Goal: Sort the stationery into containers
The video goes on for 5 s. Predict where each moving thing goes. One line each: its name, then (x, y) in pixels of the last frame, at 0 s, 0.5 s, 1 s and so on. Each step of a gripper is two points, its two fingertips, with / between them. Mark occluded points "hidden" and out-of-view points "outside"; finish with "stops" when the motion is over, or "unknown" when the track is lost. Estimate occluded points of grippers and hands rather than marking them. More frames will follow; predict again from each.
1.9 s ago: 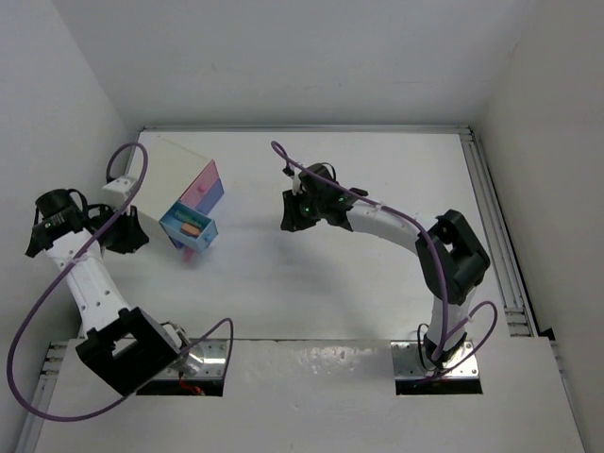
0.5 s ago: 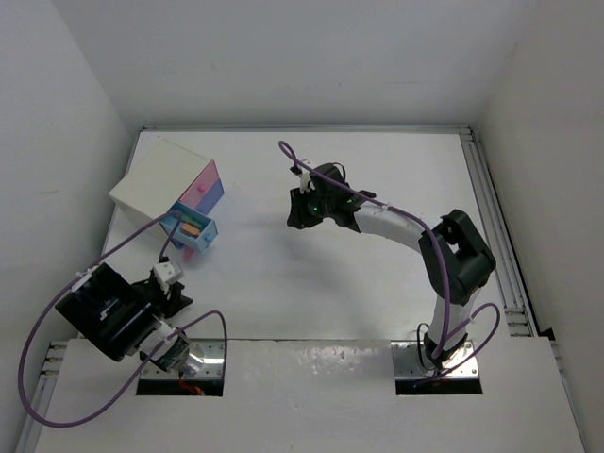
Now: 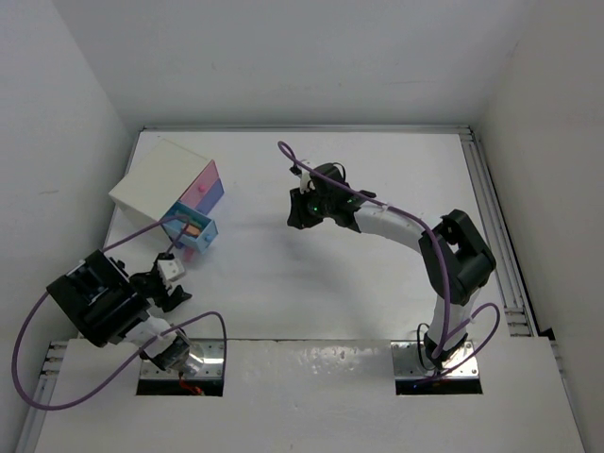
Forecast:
pink highlighter: (190, 251) (190, 251) hidden hidden hidden (210, 266) (213, 269) stops
robot's left gripper: (183, 275)/(192, 295) (180, 250)/(188, 271) (183, 245)/(190, 265) (189, 251)/(191, 260) (192, 254)/(193, 261) (197, 272)/(197, 279) (212, 266)/(210, 278) (206, 263)/(205, 280) (202, 263)/(200, 283) (205, 268)/(202, 287) (207, 268)/(203, 285)

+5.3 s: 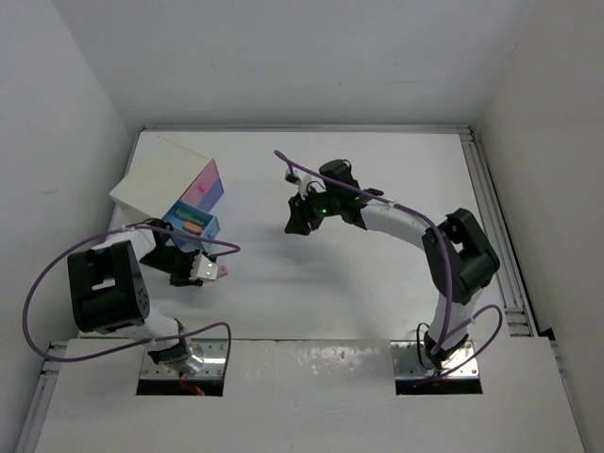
pink highlighter: (215, 274) (216, 279) (216, 281) (216, 282) (213, 260) (205, 217) (202, 207) (200, 222) stops
robot's left gripper: (205, 274)/(203, 285) (207, 271)/(202, 290) (213, 276)/(208, 288) (211, 279)/(208, 287) (206, 247)/(205, 256) (195, 198)/(195, 207) (194, 200)/(193, 216) (152, 154)/(166, 168) (144, 168)/(162, 176) (154, 185)/(169, 193) (159, 197)/(172, 206)
robot's right gripper: (285, 230)/(290, 223) (286, 230)/(291, 223) (286, 230)/(291, 223) (286, 229)/(291, 222) (288, 228)/(293, 222) (290, 229)/(294, 223) (292, 229)/(296, 223) (271, 201)/(276, 196) (245, 212)/(247, 211) (228, 218)/(229, 218) (219, 220)/(220, 219)

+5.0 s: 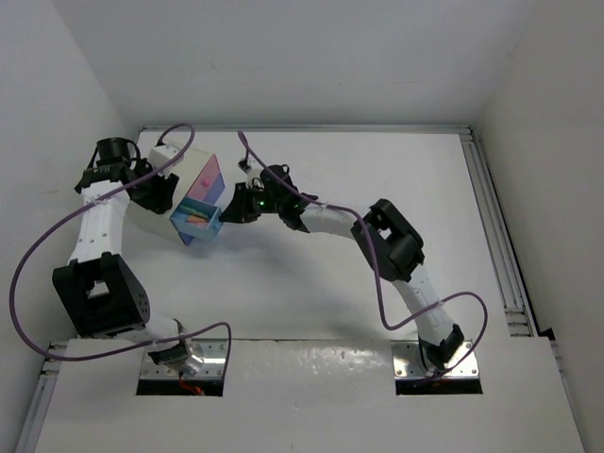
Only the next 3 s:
pink highlighter: (196, 220) (187, 216) (177, 213) hidden hidden hidden hidden
light blue drawer: (195, 218) (185, 214) (175, 211) (171, 209) stops
robot's left gripper: (159, 197)/(172, 206) (160, 197)/(173, 206) (160, 195)/(176, 206) (163, 194)/(178, 205) (162, 194)/(178, 205) (142, 133)/(173, 150) (228, 171)/(250, 192)
robot's right gripper: (220, 219)/(221, 219) (207, 218)/(209, 218) (195, 211)/(198, 211) (192, 210)/(195, 209) (189, 212)/(194, 211) (227, 191)/(236, 184) (350, 177)/(374, 169)

